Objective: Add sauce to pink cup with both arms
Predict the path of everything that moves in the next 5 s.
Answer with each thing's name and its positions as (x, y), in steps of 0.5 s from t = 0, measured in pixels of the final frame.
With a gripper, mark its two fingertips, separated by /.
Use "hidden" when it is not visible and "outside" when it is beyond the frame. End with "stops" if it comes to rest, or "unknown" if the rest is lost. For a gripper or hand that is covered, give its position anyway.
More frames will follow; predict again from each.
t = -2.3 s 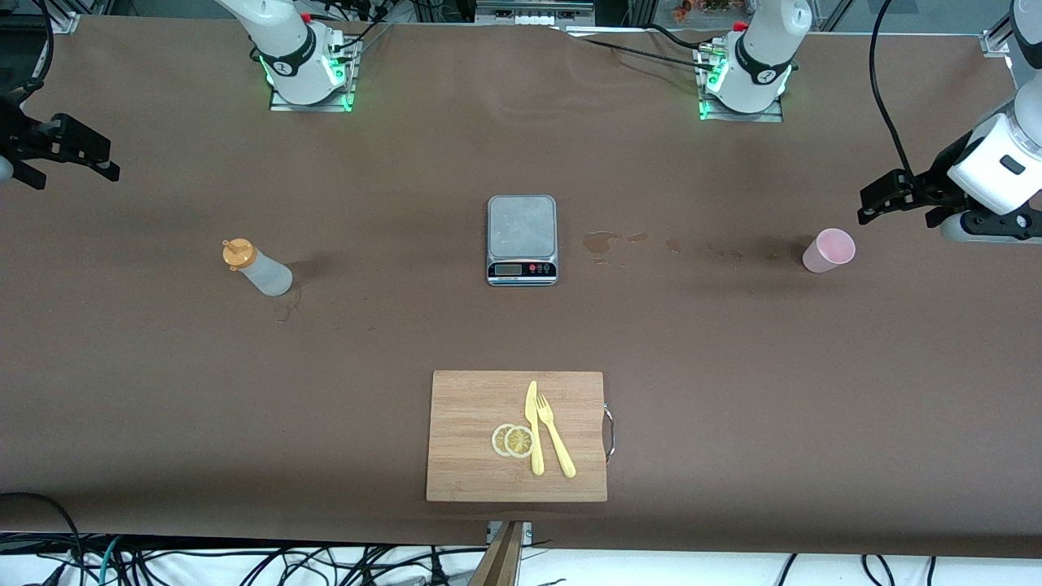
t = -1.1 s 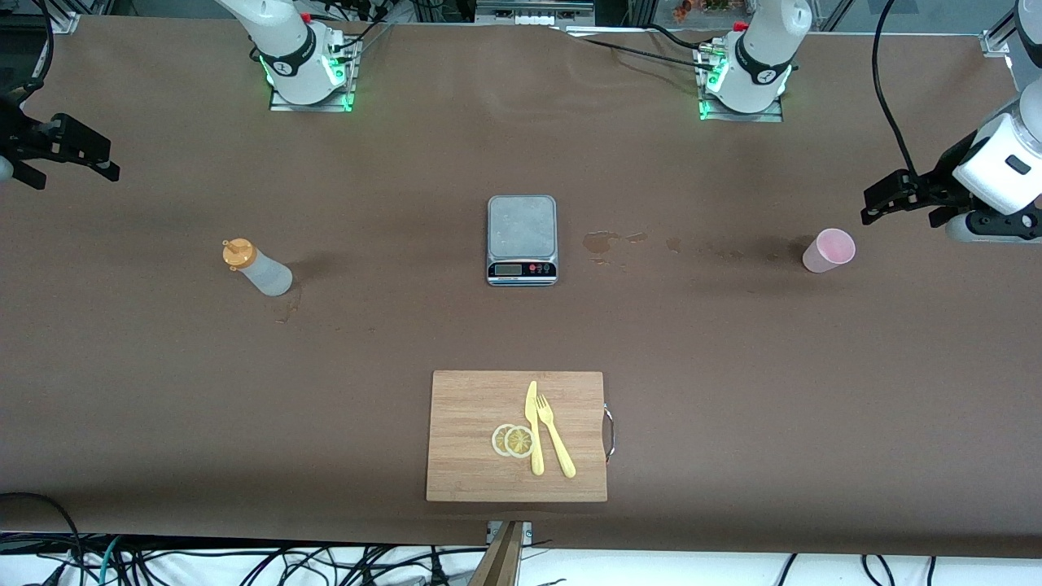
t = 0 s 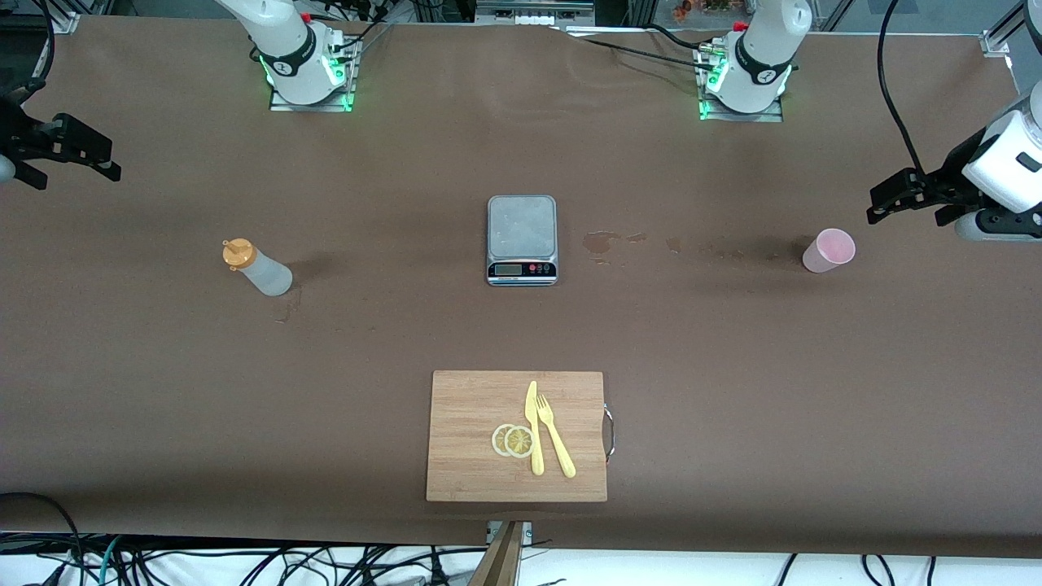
pink cup: (829, 251) (829, 251) (829, 251) (829, 251) (829, 251) (829, 251) (829, 251) (829, 251) (831, 251) (831, 251) (754, 241)
robot's left gripper: (873, 218)/(935, 220) (867, 220)/(928, 222) (907, 230)/(963, 223) (920, 225)/(970, 223) (881, 246)/(925, 245) (861, 259)/(903, 258) (838, 253)/(877, 253) (833, 245)/(854, 246) (846, 251)/(848, 251) (853, 252)/(855, 252) (777, 248)/(779, 248)

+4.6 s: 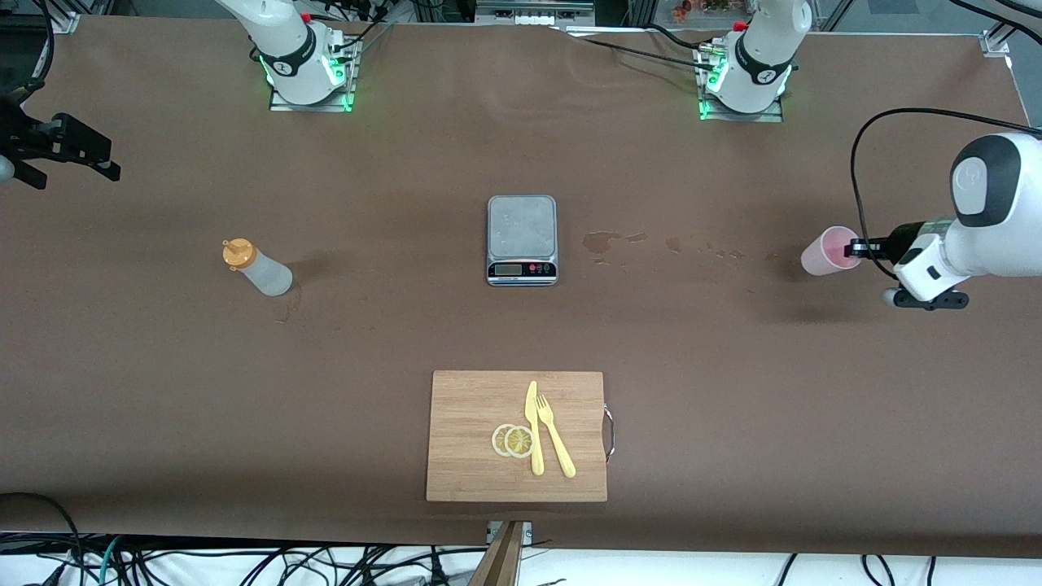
pink cup: (830, 251) (735, 238) (641, 226) (595, 223) (548, 221) (531, 220) stops
robot's left gripper: (848, 251)/(850, 251) (758, 244)/(759, 244) (655, 221)/(657, 221) (569, 218)/(571, 217) (546, 214)/(547, 214) (546, 215)/(547, 215) (536, 223)/(558, 218) (562, 214)/(606, 204) (642, 204)/(693, 196) (731, 240)/(783, 226) (781, 253)/(831, 237)
robot's right gripper: (46, 182)/(114, 175) (45, 182)/(114, 175) (41, 182)/(109, 175) (42, 182)/(110, 175) (41, 182)/(109, 176) (41, 182)/(110, 176) (39, 179)/(107, 173) (28, 177)/(95, 174) (48, 188)/(113, 176) (89, 222)/(141, 191) (115, 260)/(145, 214)

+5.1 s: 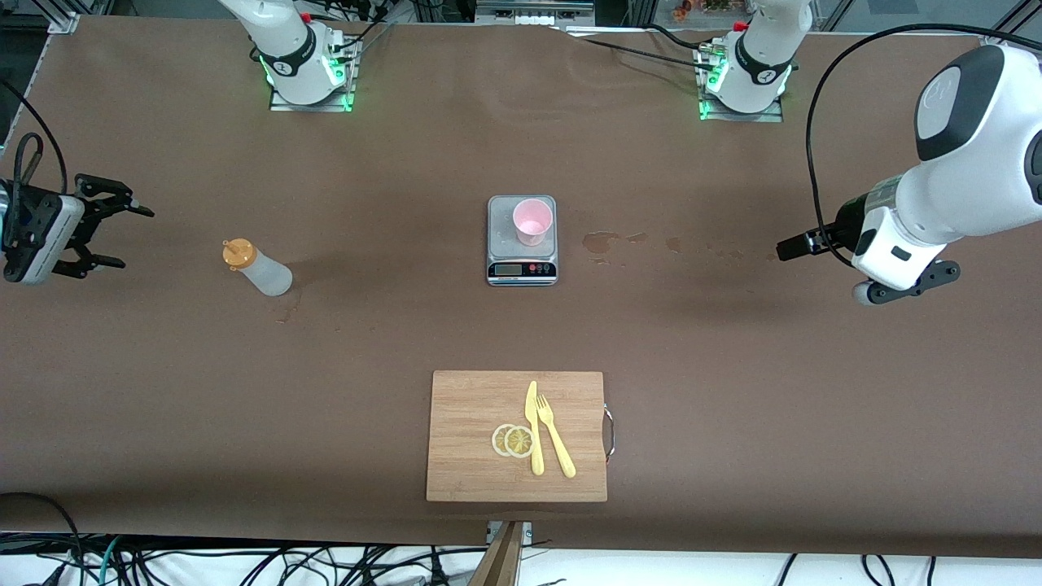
sauce bottle with orange cap: (260, 269) (260, 269) (260, 269) (260, 269) (260, 269) (260, 271) (260, 276) (271, 291) (307, 295) (354, 276) (380, 249)
robot's left gripper: (782, 253)/(832, 238) (801, 257)/(853, 241) (825, 230)/(884, 226) (819, 216)/(879, 215) (808, 207)/(870, 208) (819, 209)/(880, 208) (833, 211)/(895, 209) stops
robot's right gripper: (120, 261)/(148, 215) (152, 270)/(163, 222) (203, 290)/(209, 245) (229, 295)/(233, 252) (251, 292)/(252, 250) (263, 289)/(263, 252) (270, 280)/(270, 263) (268, 300)/(269, 283) (312, 311)/(314, 294) (350, 294)/(351, 277) (391, 258)/(392, 241)

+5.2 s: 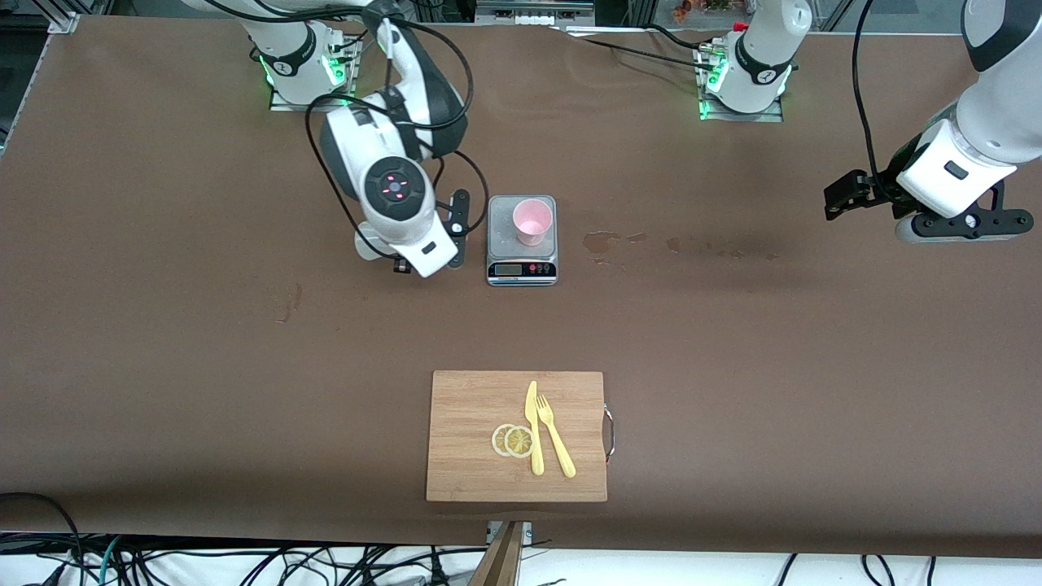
sauce bottle with orange cap: (391, 238) (411, 221) (430, 205) (437, 200) (448, 202) (452, 203) (452, 203) (456, 201) (456, 196) stops
robot's right gripper: (405, 251)/(407, 235) (428, 233)/(432, 217) (435, 216)/(438, 201) (441, 210)/(444, 194) (453, 214)/(457, 199) (451, 222)/(455, 207) (453, 221)/(457, 206) (458, 214)/(462, 199) (458, 209)/(462, 194) stops

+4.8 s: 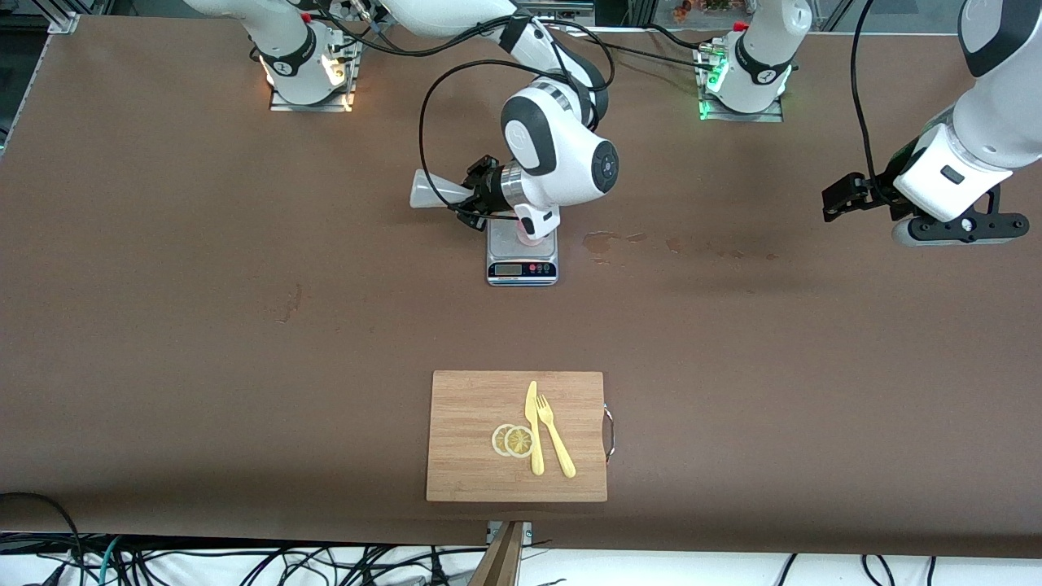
sauce bottle with orange cap: (451, 194) (449, 197) (413, 211) hidden (279, 258) (218, 247) (222, 249) (252, 259) (264, 268) stops
robot's right gripper: (450, 208)/(454, 193) (451, 209)/(455, 194) (432, 222)/(438, 206) (343, 260)/(350, 242) (270, 263)/(273, 244) (224, 260)/(225, 241) (233, 256)/(235, 239) (261, 266)/(263, 251) (272, 274)/(274, 258) (264, 291)/(271, 251) (223, 286)/(231, 244)

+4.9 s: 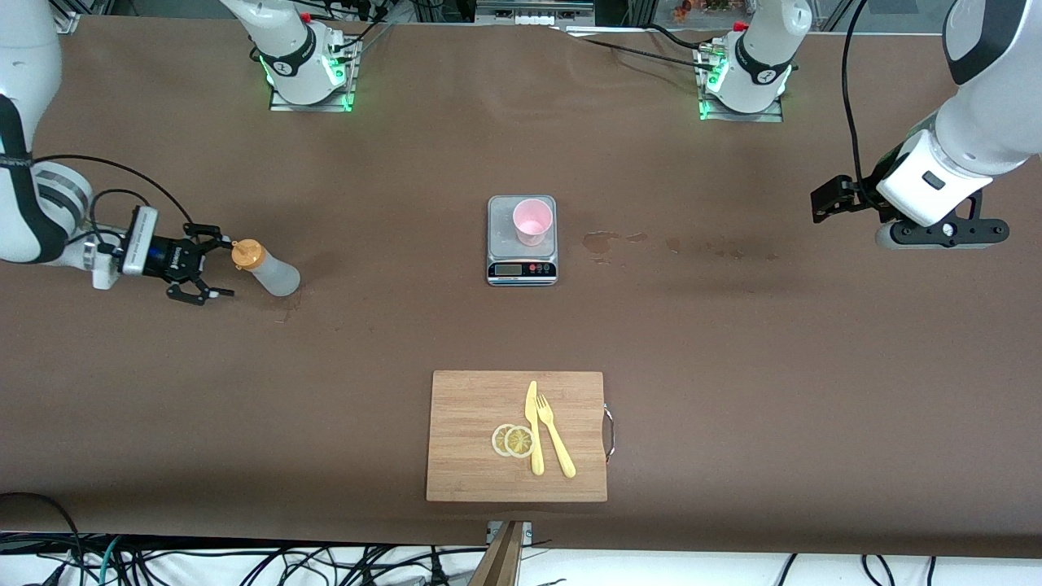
robot's right gripper: (234, 291)/(242, 249) (166, 260)/(173, 214) (123, 252)/(136, 202) (52, 250)/(91, 203) (39, 231)/(102, 203) (58, 225)/(126, 215) (68, 217)/(136, 211) (73, 200)/(140, 195) (67, 200)/(134, 193) (56, 190)/(126, 183) (26, 202)/(97, 197)

